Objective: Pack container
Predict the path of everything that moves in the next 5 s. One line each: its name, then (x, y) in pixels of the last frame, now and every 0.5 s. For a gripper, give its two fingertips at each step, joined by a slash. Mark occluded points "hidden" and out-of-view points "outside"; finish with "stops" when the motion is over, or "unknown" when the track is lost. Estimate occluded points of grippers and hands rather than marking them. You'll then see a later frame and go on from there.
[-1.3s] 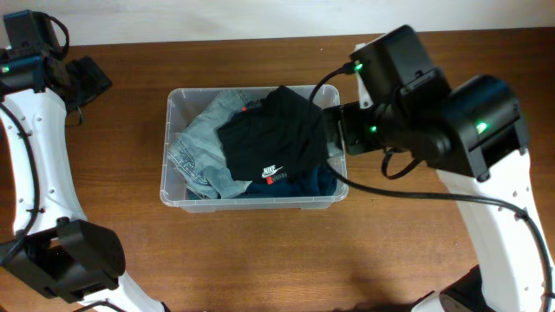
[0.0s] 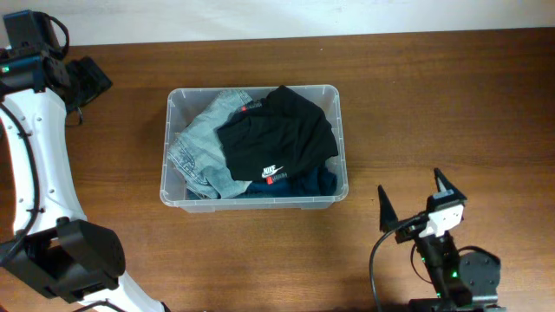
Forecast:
robot's left gripper: (59, 113)/(98, 83) (59, 113)/(98, 83) (59, 113)/(98, 83) (59, 113)/(98, 83) (59, 113)/(98, 83) (59, 113)/(98, 83) (68, 102)/(114, 72) (101, 158)/(144, 136) (121, 200)/(162, 185) (125, 194)/(173, 190) (143, 199)/(190, 199)
robot's right gripper: (384, 185)/(432, 172) (385, 188)/(433, 175) (391, 188)/(438, 181) (393, 189)/(439, 185) stops

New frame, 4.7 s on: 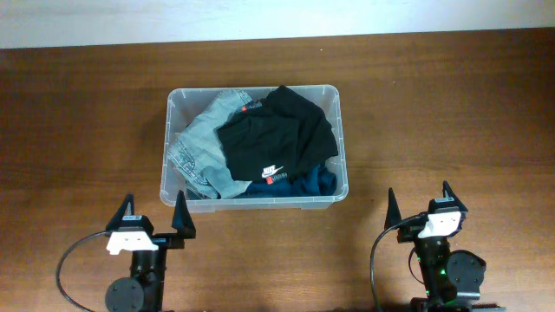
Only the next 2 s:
robot's left gripper: (133, 194)/(180, 192) (143, 199)/(190, 199) stops

